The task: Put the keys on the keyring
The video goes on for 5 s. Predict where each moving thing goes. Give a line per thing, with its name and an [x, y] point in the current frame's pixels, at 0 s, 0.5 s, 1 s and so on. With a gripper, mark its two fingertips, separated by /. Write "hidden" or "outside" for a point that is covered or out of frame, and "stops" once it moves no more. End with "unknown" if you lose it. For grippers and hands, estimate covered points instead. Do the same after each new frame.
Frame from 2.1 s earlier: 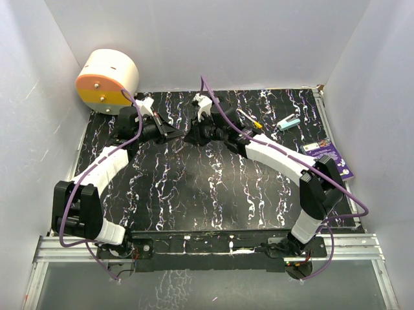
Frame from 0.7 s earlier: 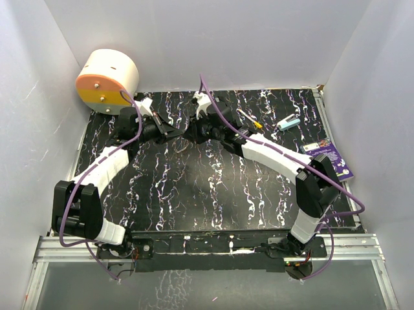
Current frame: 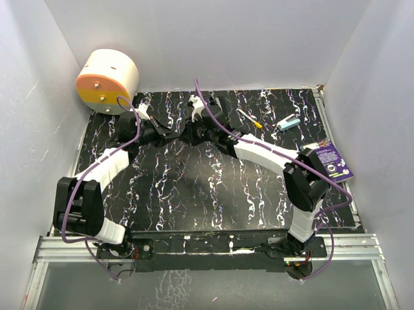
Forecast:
metal keyring with keys: [179, 145] [177, 146] [176, 147] [187, 147] [184, 144] [181, 145] [179, 145] [178, 145] [178, 150] [198, 161] [219, 172]
robot's left gripper: [180, 135]/[181, 134] [181, 135]/[181, 134] [178, 136]/[178, 135] [181, 136]/[181, 135] [180, 135]/[180, 134] [180, 134]/[180, 133] [178, 134]/[178, 133] [176, 134]/[176, 133] [178, 140]/[178, 140] [208, 154]/[208, 154] [209, 156]/[218, 152]
robot's right gripper: [179, 138]/[180, 137] [179, 138]/[180, 138] [177, 139]/[178, 138] [185, 147]/[202, 137] [186, 152]/[201, 140] [172, 155]/[189, 141] [166, 145]/[183, 134] [171, 143]/[188, 131] [212, 144]/[235, 141] [236, 153]/[259, 155] [236, 158]/[259, 160]

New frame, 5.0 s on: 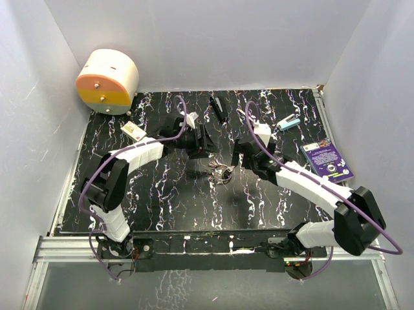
robot's left gripper: [208, 156]/[218, 150] [156, 129]/[173, 123] [138, 127]/[156, 120] [133, 127]/[151, 119] stops
robot's right gripper: [237, 158]/[259, 160] [239, 156]/[262, 158] [244, 153]/[268, 157] stops

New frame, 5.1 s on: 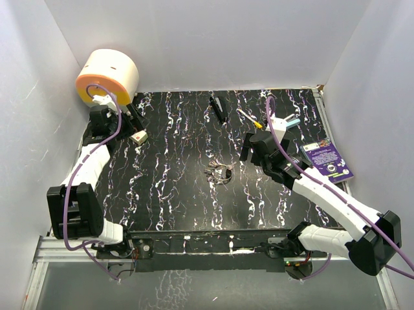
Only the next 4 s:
robot's left gripper: [131, 129]/[148, 121] [131, 129]/[148, 121] [131, 128]/[148, 120] [130, 128]/[147, 120] [130, 128]/[147, 120] [130, 128]/[147, 120] [130, 128]/[147, 120] [129, 123]/[146, 115] [121, 129]/[139, 120]

